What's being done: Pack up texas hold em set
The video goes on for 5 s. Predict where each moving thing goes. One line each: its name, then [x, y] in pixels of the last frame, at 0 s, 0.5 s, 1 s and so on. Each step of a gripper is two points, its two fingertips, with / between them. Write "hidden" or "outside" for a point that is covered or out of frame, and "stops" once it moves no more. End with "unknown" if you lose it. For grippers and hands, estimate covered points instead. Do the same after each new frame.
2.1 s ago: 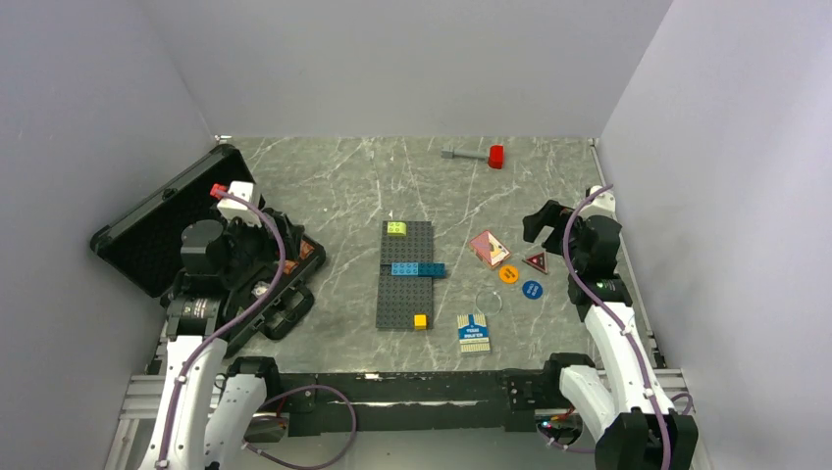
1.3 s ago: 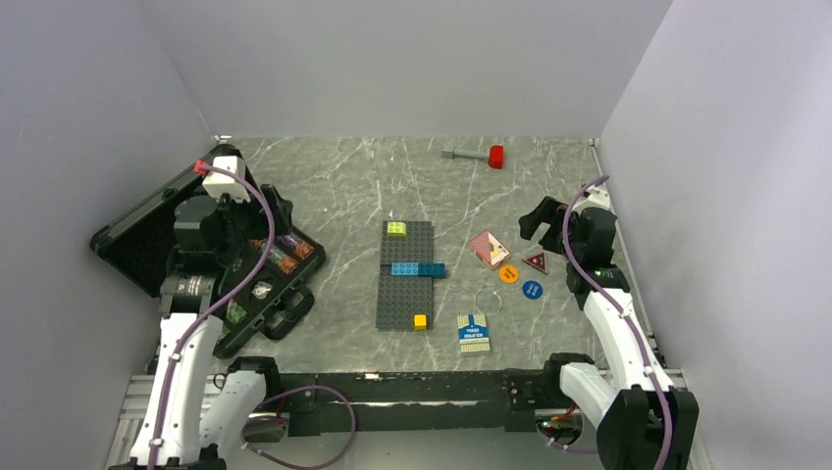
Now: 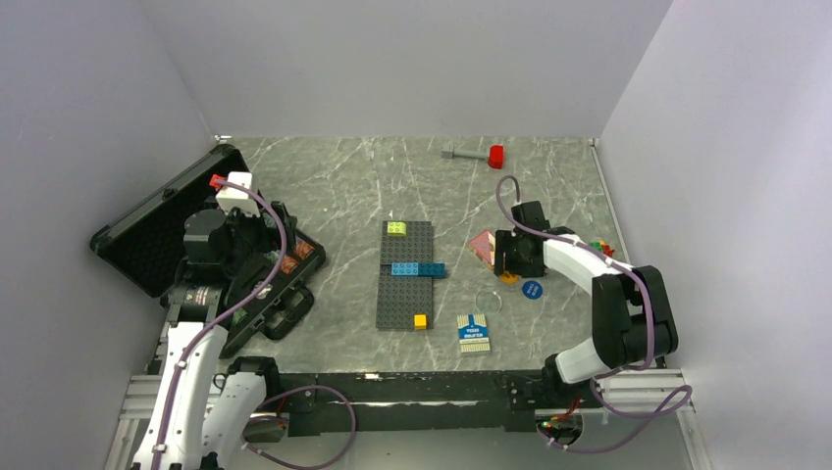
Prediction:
orange blind button: [508, 274] [508, 274] [507, 275] [503, 277] [503, 281] [503, 282] [503, 282] [503, 282] [504, 282] [503, 281] [488, 276]
robot's left gripper: [254, 214]/[295, 217] [254, 214]/[295, 217] [253, 214]/[294, 217] [258, 215]/[298, 218] [297, 224]/[332, 232] [327, 235]/[357, 245] stops
robot's right gripper: [498, 273]/[523, 274] [498, 274]/[521, 274] [498, 273]/[517, 273] [495, 273]/[513, 273] [477, 275]/[492, 273] [479, 267]/[498, 266] [492, 275]/[519, 277] [494, 281]/[520, 283] [493, 281]/[516, 283] [494, 280]/[513, 282] [481, 273]/[500, 273]

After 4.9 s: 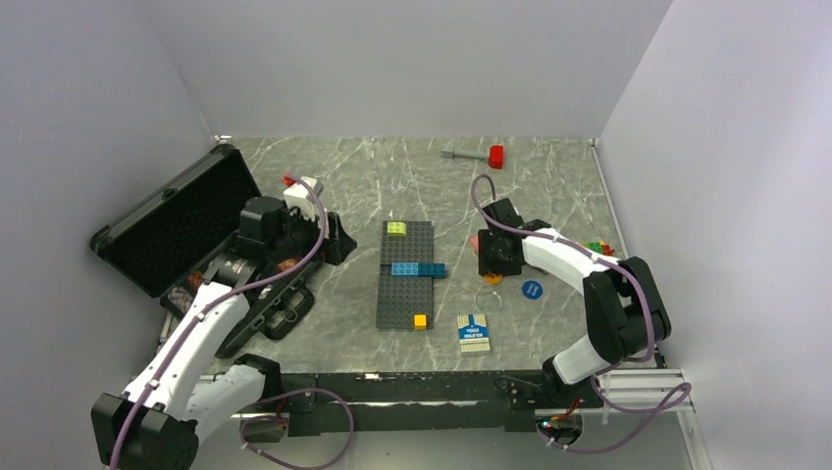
orange blind button: [493, 277] [454, 275] hidden hidden hidden hidden hidden [407, 275] [349, 255] [256, 250] [228, 258]
robot's left gripper: [325, 233]/[356, 243] [346, 244]/[374, 248] [363, 256]/[386, 255] [375, 266]/[394, 264] [385, 274]/[399, 272] [396, 276]/[404, 275] [401, 278]/[403, 278] [403, 276]/[403, 276] [346, 231]/[346, 231] [252, 248]/[252, 248] [226, 255]/[226, 255]
robot's right gripper: [483, 273]/[502, 273] [447, 274]/[465, 271] [412, 280]/[428, 273] [403, 281]/[418, 272] [397, 284]/[411, 274] [396, 285]/[410, 274] [396, 284]/[410, 273] [393, 284]/[419, 264] [404, 264]/[434, 246] [431, 255]/[464, 246] [437, 249]/[469, 240]

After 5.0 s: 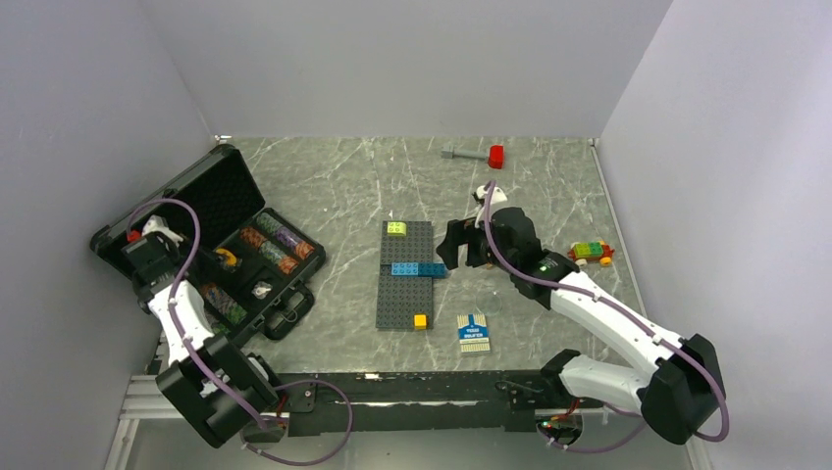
robot's left gripper: [224, 256]/[224, 256] [225, 263]/[225, 263] [226, 265]/[226, 265] [227, 264]/[227, 264] [221, 275]/[231, 260] [218, 276]/[231, 260] [220, 275]/[235, 257] [222, 274]/[235, 259] [224, 272]/[238, 259] stops

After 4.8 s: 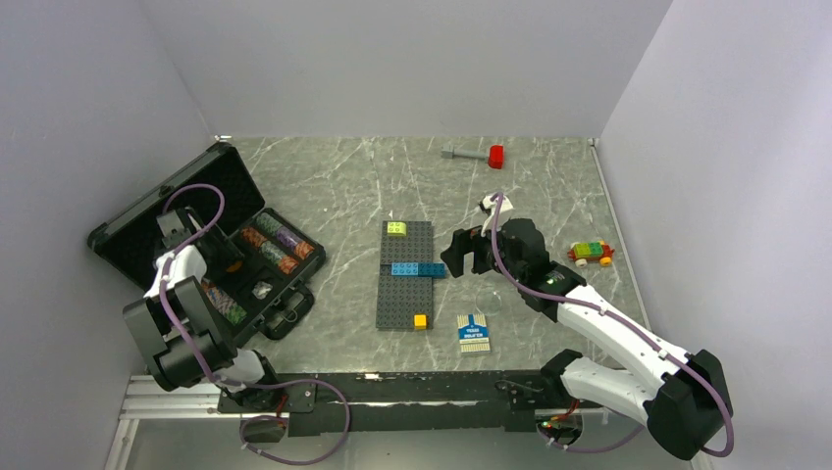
blue blind button: hidden hidden hidden [532, 290] [532, 290] [532, 290] [531, 289] [527, 287] [516, 285] [487, 278] [471, 271]
robot's left gripper: [226, 269]/[242, 256] [216, 263]/[236, 249] [225, 257]/[244, 246] [253, 232]/[277, 226] [281, 216]/[306, 216] [287, 215]/[312, 216] [288, 215]/[313, 217] [288, 215]/[313, 217] [289, 215]/[314, 217] [309, 220]/[333, 223] [351, 240]/[369, 243]
robot's right gripper: [442, 254]/[474, 242] [442, 254]/[474, 242] [444, 253]/[475, 241] [467, 253]/[500, 250] [502, 261]/[538, 268] [517, 274]/[549, 284] [517, 282]/[545, 291] [519, 282]/[538, 289] [509, 281]/[527, 287] [480, 271]/[498, 272] [437, 268]/[455, 264]

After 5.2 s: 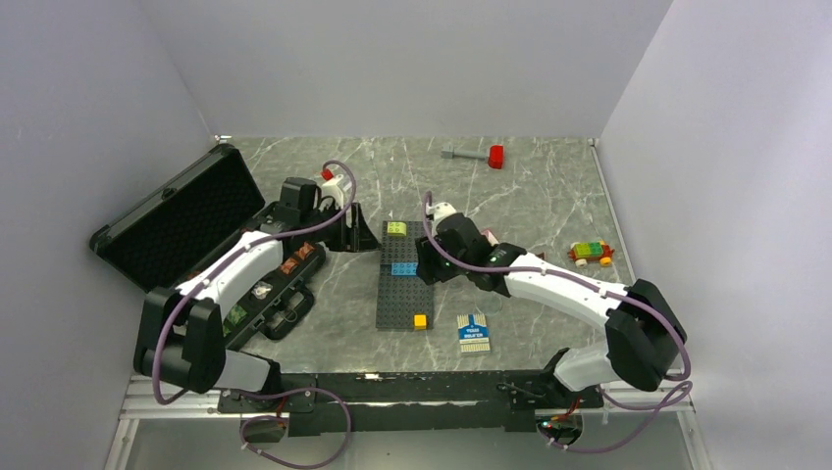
blue blind button: hidden hidden hidden hidden [391, 262] [334, 252] [273, 262] [261, 282] [263, 288] stops
robot's left gripper: [366, 245]/[381, 246] [385, 260]/[397, 259] [396, 273]/[405, 272] [405, 278]/[405, 278] [402, 275]/[402, 275] [342, 236]/[342, 236] [263, 268]/[263, 268] [260, 283]/[260, 283] [260, 289]/[262, 286] [253, 299]/[265, 284] [242, 298]/[256, 283]
robot's right gripper: [418, 271]/[434, 264] [400, 276]/[414, 266] [397, 279]/[412, 267] [397, 280]/[411, 269] [392, 282]/[421, 260] [423, 256]/[456, 243] [461, 248]/[495, 244] [465, 249]/[499, 246] stops

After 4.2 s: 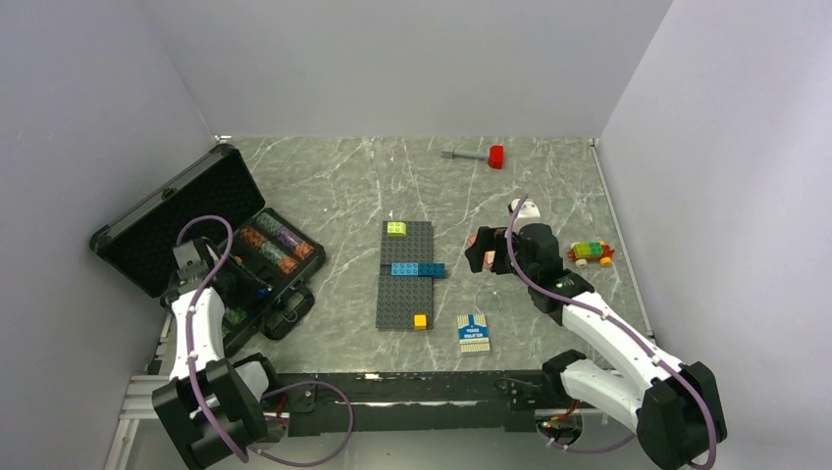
robot's left gripper: [257, 294]/[266, 284] [244, 298]/[258, 282] [243, 300]/[257, 284] [245, 299]/[261, 284] [249, 297]/[265, 282] [251, 292]/[267, 278] [254, 286]/[270, 275] [262, 289]/[276, 279] [247, 279]/[267, 267] [241, 253]/[276, 243] [309, 213]/[341, 216]
robot's right gripper: [467, 251]/[500, 248] [467, 252]/[501, 249] [467, 251]/[500, 247] [468, 251]/[501, 248] [469, 250]/[502, 247] [469, 251]/[503, 248] [470, 251]/[503, 248] [470, 251]/[503, 248] [470, 251]/[503, 248] [477, 249]/[511, 249] [482, 252]/[519, 252]

